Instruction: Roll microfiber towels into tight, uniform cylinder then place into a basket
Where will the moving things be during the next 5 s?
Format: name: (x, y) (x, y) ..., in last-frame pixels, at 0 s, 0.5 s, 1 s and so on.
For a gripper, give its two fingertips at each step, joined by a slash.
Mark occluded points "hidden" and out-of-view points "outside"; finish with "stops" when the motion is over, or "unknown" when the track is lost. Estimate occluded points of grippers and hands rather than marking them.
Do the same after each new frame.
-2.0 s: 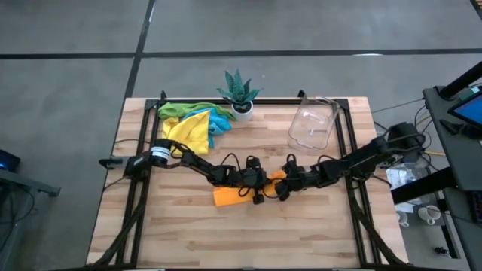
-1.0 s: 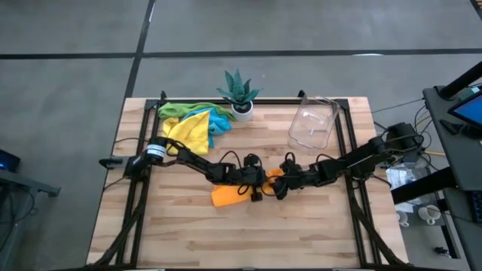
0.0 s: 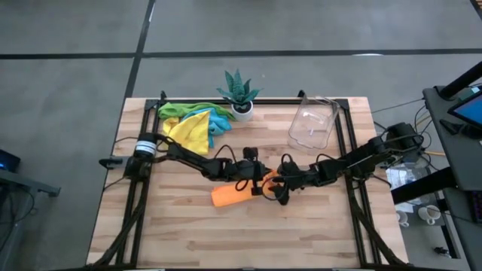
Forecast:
robot's left gripper: (272, 169)/(272, 169) (276, 168)/(276, 168) (281, 169)/(281, 169) (276, 176)/(276, 176) (274, 173)/(274, 173) (275, 174)/(275, 174) (275, 174)/(275, 174) (275, 169)/(275, 169) (271, 185)/(271, 185) (272, 180)/(272, 180) (269, 191)/(269, 191)
robot's right gripper: (268, 189)/(272, 181) (270, 192)/(271, 183) (270, 192)/(271, 183) (269, 193)/(271, 184) (282, 172)/(286, 164) (282, 172)/(285, 168) (274, 180)/(274, 180) (272, 186)/(272, 186) stops

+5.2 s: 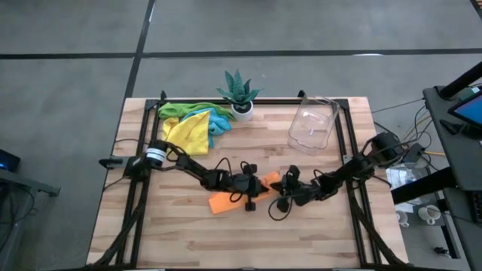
orange microfiber towel: (246, 193) (246, 193) (246, 193) (246, 193) (246, 193) (251, 192) (258, 190) (266, 187) stops
robot's left gripper: (268, 190)/(268, 190) (268, 190)/(268, 190) (268, 190)/(268, 190) (267, 191)/(267, 191) (267, 191)/(267, 191) (267, 192)/(267, 192) (269, 189)/(269, 189) (275, 189)/(275, 189) (285, 180)/(285, 180) stops
robot's right gripper: (270, 185)/(270, 185) (283, 178)/(284, 176) (280, 181)/(285, 175) (270, 189)/(276, 183) (272, 189)/(276, 185) (275, 186)/(276, 185) (292, 180)/(292, 180) (296, 175)/(296, 175) stops

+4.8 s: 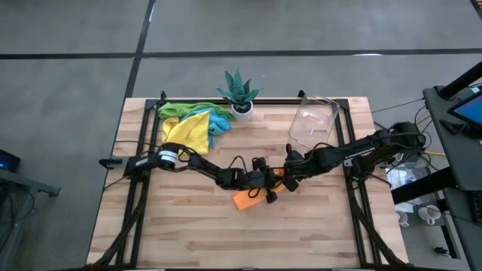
robot's left gripper: (283, 178)/(283, 178) (282, 177)/(282, 177) (282, 176)/(282, 176) (283, 177)/(283, 177) (285, 177)/(285, 177) (284, 176)/(284, 176) (283, 176)/(283, 176) (282, 179)/(282, 179) (278, 183)/(278, 183) (273, 182)/(273, 182) (275, 180)/(275, 180)
robot's right gripper: (293, 173)/(293, 173) (292, 173)/(293, 173) (291, 173)/(292, 173) (290, 173)/(290, 172) (289, 173)/(289, 173) (285, 175)/(285, 175) stops

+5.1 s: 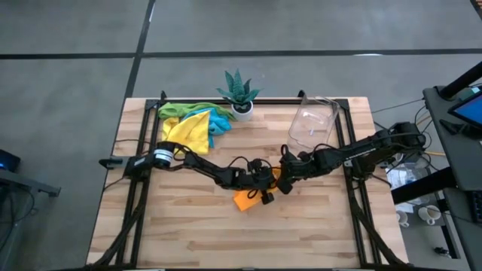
robot's left gripper: (275, 180)/(275, 180) (275, 181)/(275, 181) (276, 181)/(276, 181) (277, 181)/(277, 181) (277, 181)/(277, 181) (271, 177)/(271, 177) (267, 176)/(267, 176) (264, 179)/(264, 179) (243, 165)/(243, 165) stops
robot's right gripper: (282, 175)/(282, 175) (290, 167)/(290, 167) (288, 168)/(288, 168) (286, 170)/(287, 170) (288, 171)/(288, 171) (289, 170)/(290, 170) (292, 169)/(292, 169) (287, 172)/(287, 172) (283, 176)/(285, 173) (275, 186)/(278, 180) (271, 188)/(274, 182)

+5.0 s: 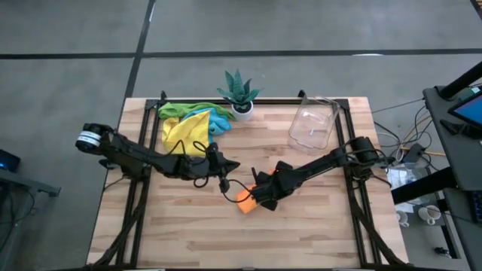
robot's left gripper: (240, 164)/(240, 164) (243, 164)/(243, 164) (244, 162)/(244, 162) (250, 166)/(250, 166) (273, 163)/(273, 163) (258, 153)/(258, 153) (258, 156)/(258, 156) (272, 163)/(272, 163) (288, 166)/(288, 166) (284, 171)/(284, 171) (273, 181)/(273, 181)
robot's right gripper: (271, 188)/(274, 182) (266, 188)/(269, 181) (288, 163)/(291, 158) (296, 161)/(299, 158) (293, 166)/(298, 160) (294, 160)/(294, 160) (289, 169)/(289, 169) (289, 171)/(289, 171) (288, 172)/(288, 172) (288, 174)/(288, 174) (293, 167)/(295, 165)

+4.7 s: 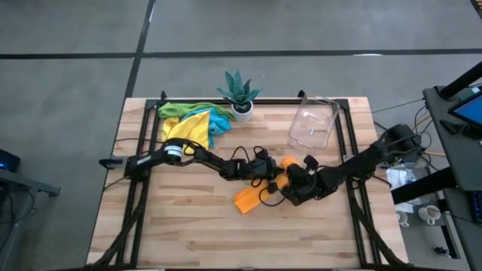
orange microfiber towel: (266, 185) (258, 188) (252, 191) (252, 191) (252, 191) (258, 190) (265, 188) stops
robot's left gripper: (282, 172)/(282, 172) (267, 185)/(267, 185) (265, 191)/(265, 191) (265, 190)/(265, 190) (266, 189)/(266, 189) (269, 184)/(269, 184) (276, 187)/(276, 187) (274, 191)/(274, 191) (274, 191)/(274, 191) (274, 191)/(274, 191) (283, 185)/(283, 185)
robot's right gripper: (287, 171)/(287, 171) (294, 174)/(298, 170) (288, 185)/(294, 181) (282, 190)/(287, 187) (280, 191)/(284, 189) (291, 186)/(291, 186) (298, 181)/(298, 181) (304, 178)/(304, 178) (297, 180)/(298, 179) (302, 176)/(302, 176) (300, 176)/(300, 176)

